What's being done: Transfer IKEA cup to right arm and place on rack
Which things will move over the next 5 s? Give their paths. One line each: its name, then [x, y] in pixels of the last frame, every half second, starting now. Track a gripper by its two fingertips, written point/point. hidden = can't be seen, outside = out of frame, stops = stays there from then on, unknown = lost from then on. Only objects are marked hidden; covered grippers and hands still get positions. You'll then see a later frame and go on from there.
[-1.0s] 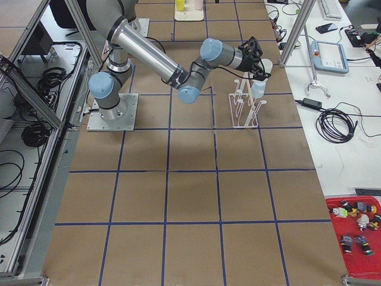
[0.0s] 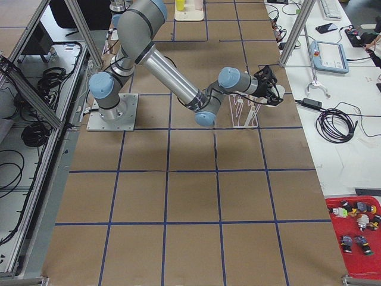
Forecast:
white cup: [276, 95] [271, 99] [266, 102] [261, 106] stops
robot's right gripper: [278, 91]/[283, 101] [274, 91]/[279, 101] [270, 93]/[274, 103] [268, 92]/[273, 106] [268, 87]/[273, 102] [257, 80]/[259, 96] [228, 59]/[228, 73] [200, 38]/[198, 50] [193, 34]/[191, 46] [186, 35]/[184, 46] [185, 35]/[182, 47]

